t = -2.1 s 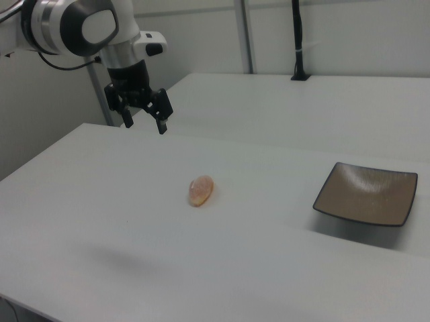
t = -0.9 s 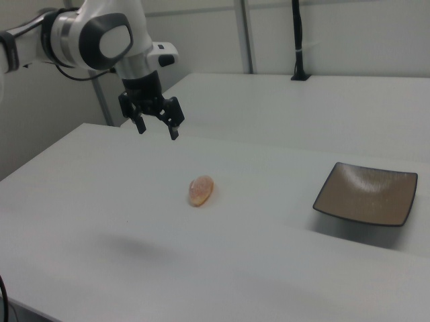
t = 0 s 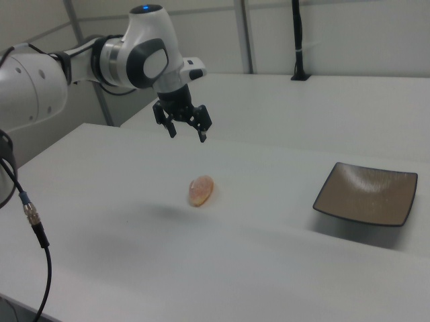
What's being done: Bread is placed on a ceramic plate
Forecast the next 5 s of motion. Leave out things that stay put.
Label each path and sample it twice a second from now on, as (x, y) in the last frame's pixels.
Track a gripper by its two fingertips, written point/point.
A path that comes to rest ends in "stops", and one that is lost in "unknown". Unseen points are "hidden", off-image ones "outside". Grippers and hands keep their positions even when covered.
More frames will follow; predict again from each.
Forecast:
small oval bread roll: (201, 191) (201, 191) (201, 191) (201, 191) (201, 191) (201, 191) (201, 187) (200, 175) (208, 162) (217, 149) (256, 153)
gripper: (203, 140)/(175, 136) (211, 155)/(185, 152) (212, 169)/(187, 166) (212, 179)/(187, 176) (214, 187)/(189, 184) (212, 191)/(190, 188) (205, 191)/(198, 190) (204, 178)/(198, 177) (205, 154)/(199, 153) (216, 144)/(209, 144) (253, 158)/(246, 158)

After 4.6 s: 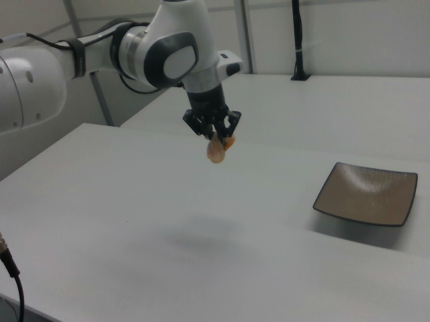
small oval bread roll: (219, 146) (269, 155) (318, 165) (354, 175) (364, 185) (362, 190) (361, 195) stops
gripper: (223, 147)/(216, 146) (267, 158)/(260, 158) (327, 163)/(320, 162) (360, 173)/(353, 173) (369, 184)/(358, 184) (374, 185)/(344, 184) (373, 164)/(337, 165) (335, 134)/(296, 134) (271, 124)/(236, 112) (212, 119)/(183, 106) (165, 133)/(139, 124)

